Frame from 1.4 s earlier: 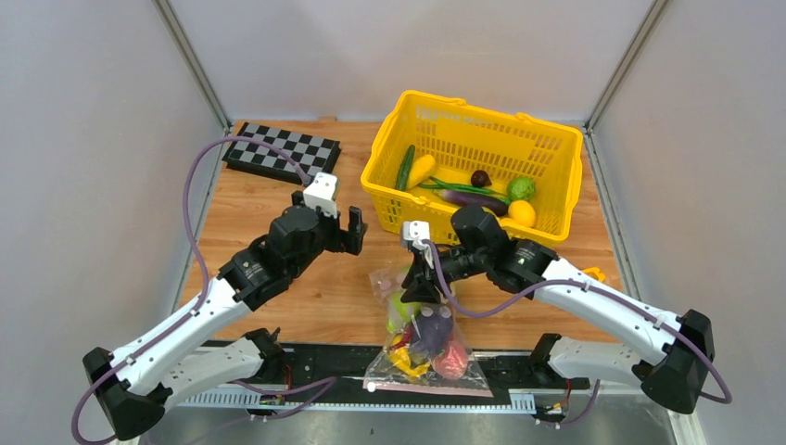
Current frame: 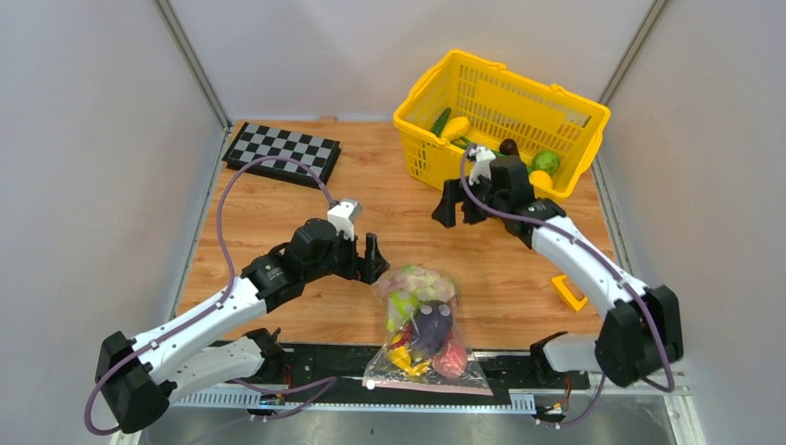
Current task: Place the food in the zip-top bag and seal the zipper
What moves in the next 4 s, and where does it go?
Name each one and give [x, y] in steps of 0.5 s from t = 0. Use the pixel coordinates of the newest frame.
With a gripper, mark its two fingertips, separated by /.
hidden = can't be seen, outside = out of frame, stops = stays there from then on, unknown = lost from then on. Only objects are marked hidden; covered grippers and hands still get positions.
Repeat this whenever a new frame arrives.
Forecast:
clear zip-top bag of toy food: [424, 333] [431, 338] [437, 328] [429, 291] [414, 261] [407, 265] [402, 269] stops
robot's left gripper: [359, 256]/[388, 266] [372, 304]/[391, 307] [384, 294]/[402, 293] [383, 249]/[407, 250] [344, 241]/[375, 244] [335, 234]/[367, 238] [320, 213]/[355, 217] [260, 185]/[297, 176] [237, 197]/[274, 181]
robot's right gripper: [433, 215]/[460, 208] [436, 281]/[458, 283] [423, 289]/[440, 295] [403, 229]/[421, 232] [420, 232]/[448, 228] [414, 251]/[436, 244] [460, 190]/[498, 181] [495, 151]/[538, 153] [497, 159]/[539, 162]

